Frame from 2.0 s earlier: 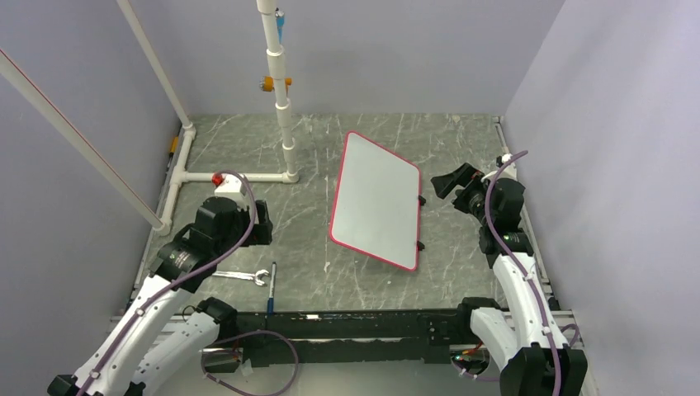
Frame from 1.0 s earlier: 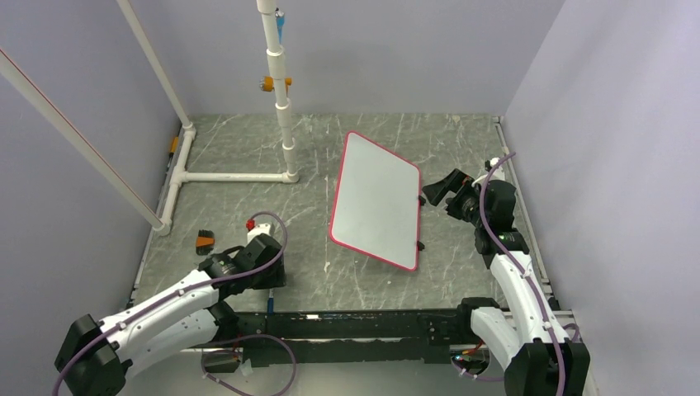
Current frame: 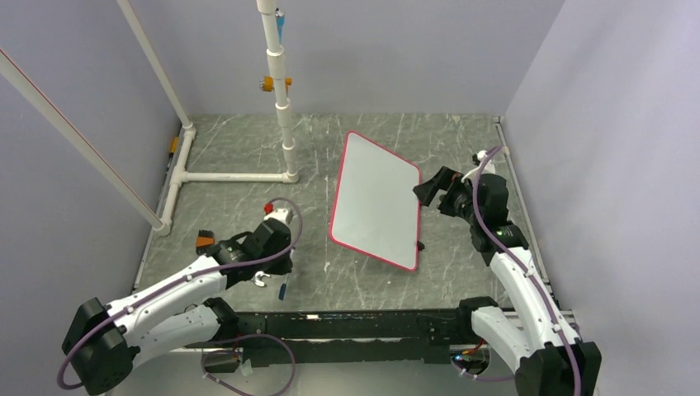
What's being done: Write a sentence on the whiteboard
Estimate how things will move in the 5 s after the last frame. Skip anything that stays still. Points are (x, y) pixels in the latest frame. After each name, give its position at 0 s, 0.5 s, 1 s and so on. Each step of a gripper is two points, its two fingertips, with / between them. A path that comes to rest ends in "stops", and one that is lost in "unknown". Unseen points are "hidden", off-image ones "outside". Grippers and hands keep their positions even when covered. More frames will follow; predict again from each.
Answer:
white marker: (290, 269) (298, 235) (315, 224) (337, 216) (338, 217) (340, 215) (341, 213) (344, 208) (348, 195) (352, 186) (353, 185)
blue marker cap: (282, 292) (279, 258) (291, 234) hidden hidden hidden hidden hidden hidden (324, 187) (324, 187)
robot's left gripper: (290, 264)/(290, 264) (300, 232)/(300, 232) (317, 227)/(317, 227) (330, 219)/(330, 219) (328, 222)/(328, 222) (327, 223)/(327, 223) (326, 219)/(326, 219) (326, 220)/(326, 220) (309, 199)/(322, 231) (296, 175)/(312, 206) (319, 182)/(323, 202)
robot's right gripper: (416, 187)/(440, 195) (370, 192)/(384, 186) (337, 215)/(343, 207) (330, 223)/(334, 217) (329, 225)/(332, 219) (328, 217)/(331, 213) (328, 219)/(331, 215) (328, 218)/(328, 218) (335, 210)/(336, 210) (362, 190)/(362, 189) (364, 188)/(364, 187)

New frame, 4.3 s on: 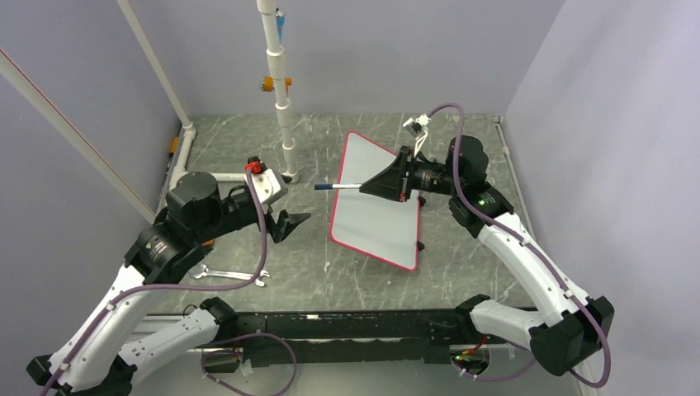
robot's left gripper: (293, 180)/(311, 212) (315, 176)/(321, 202) (321, 187)/(323, 202) (324, 189)/(324, 189) (327, 184)/(327, 184) (328, 188)/(328, 189) (327, 192)/(327, 192) (325, 192)/(325, 193) (323, 195)/(323, 195) (317, 191)/(317, 191) (317, 192)/(317, 192)
robot's right gripper: (360, 187)/(361, 187) (364, 188)/(365, 187) (362, 188)/(362, 187) (362, 197)/(361, 184) (355, 189)/(354, 180) (347, 190)/(346, 183) (345, 187)/(344, 181) (341, 186)/(340, 183) (338, 188)/(338, 183) (336, 196)/(337, 188) (339, 188)/(340, 179)

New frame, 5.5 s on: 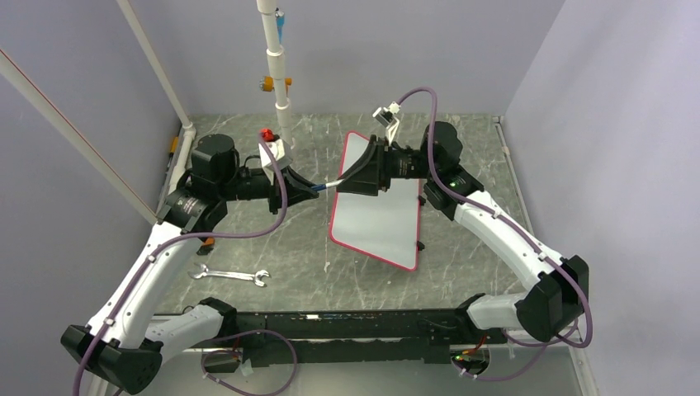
white marker: (348, 180) (347, 181) (347, 183) (347, 185) (367, 182) (402, 173) (422, 176) (435, 183) (440, 186) (444, 184) (447, 183)
blue marker cap: (317, 188) (316, 189) (316, 190) (316, 190) (309, 194) (290, 200) hidden hidden (261, 241) stops
robot's left gripper: (318, 192)/(318, 192) (318, 193)/(318, 193) (317, 195)/(317, 195) (317, 194)/(317, 195) (312, 187)/(313, 189) (295, 191)/(296, 192) (267, 231)/(268, 231) (253, 239)/(266, 234) (257, 190)/(284, 188) (313, 152)/(333, 161) (341, 140)/(353, 145)
robot's right gripper: (336, 188)/(336, 182) (334, 188)/(334, 184) (333, 186)/(333, 185) (333, 187)/(333, 186) (361, 175)/(361, 175) (395, 168)/(397, 168) (413, 173)/(415, 174) (432, 179)/(435, 180) (436, 182)/(438, 182) (441, 178)/(443, 179) (445, 178)/(448, 179)

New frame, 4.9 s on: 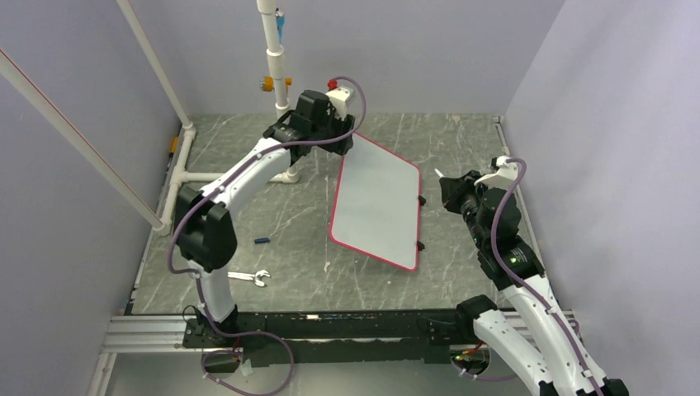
white marker: (447, 183) (448, 184) (451, 186) (453, 187) (452, 187) (439, 189) (425, 193) (421, 194) (420, 194) (419, 194) (424, 199)
red-framed whiteboard: (377, 201) (377, 201) (384, 206) (390, 210) stops
robot's left gripper: (338, 138)/(352, 145) (347, 144)/(355, 148) (373, 141)/(380, 148) (398, 147)/(412, 171) (369, 113)/(387, 137) (329, 146)/(345, 160) (330, 159)/(340, 167) (334, 168)/(340, 172) (336, 168)/(342, 170) (329, 162)/(335, 163) (327, 161)/(334, 162)
robot's right gripper: (444, 178)/(447, 179) (446, 180)/(449, 180) (448, 182)/(450, 183) (449, 185)/(451, 186) (449, 182)/(452, 183) (437, 184)/(440, 184) (418, 191)/(421, 190) (412, 196)/(414, 195) (412, 199)/(414, 198) (415, 190)/(417, 190) (419, 196)/(422, 196)

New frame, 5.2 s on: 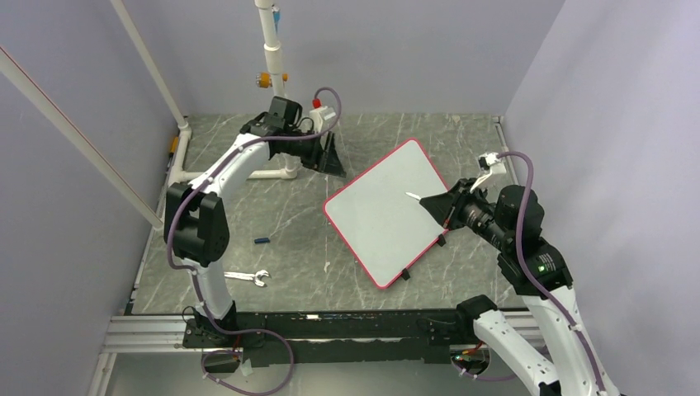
white marker: (427, 201) (427, 205) (425, 207) (420, 209) (404, 217) (384, 225) (373, 217) (368, 215) (366, 213) (363, 215) (361, 220)
robot's left gripper: (334, 170)/(345, 174) (335, 176)/(344, 179) (336, 176)/(345, 181) (350, 191)/(356, 194) (354, 195)/(355, 195) (357, 194)/(358, 194) stops
robot's right gripper: (423, 199)/(425, 199) (423, 203)/(425, 202) (421, 205)/(423, 205) (418, 206)/(420, 206) (403, 210)/(405, 209) (378, 222)/(380, 221) (366, 213)/(369, 212) (361, 211)/(364, 210) (359, 212)/(362, 211) (356, 212)/(358, 211) (355, 219)/(357, 217)

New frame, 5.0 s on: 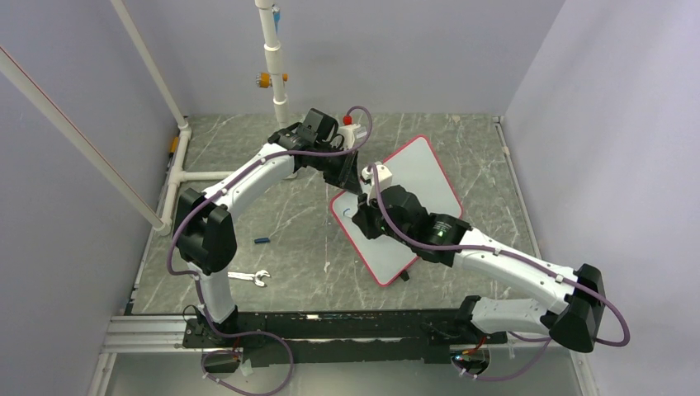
white marker: (361, 220) (365, 224) (371, 222) (372, 225) (372, 226) (370, 224) (374, 218) (383, 214) (387, 217) (384, 217) (381, 217)
robot's right gripper: (354, 218)/(357, 216) (360, 222)/(362, 221) (366, 221)/(369, 220) (367, 224)/(370, 223) (364, 231)/(367, 230) (357, 226)/(359, 225) (367, 214)/(370, 213) (378, 210)/(381, 209) (382, 214)/(384, 213) (377, 214)/(380, 213) (375, 213)/(377, 212)

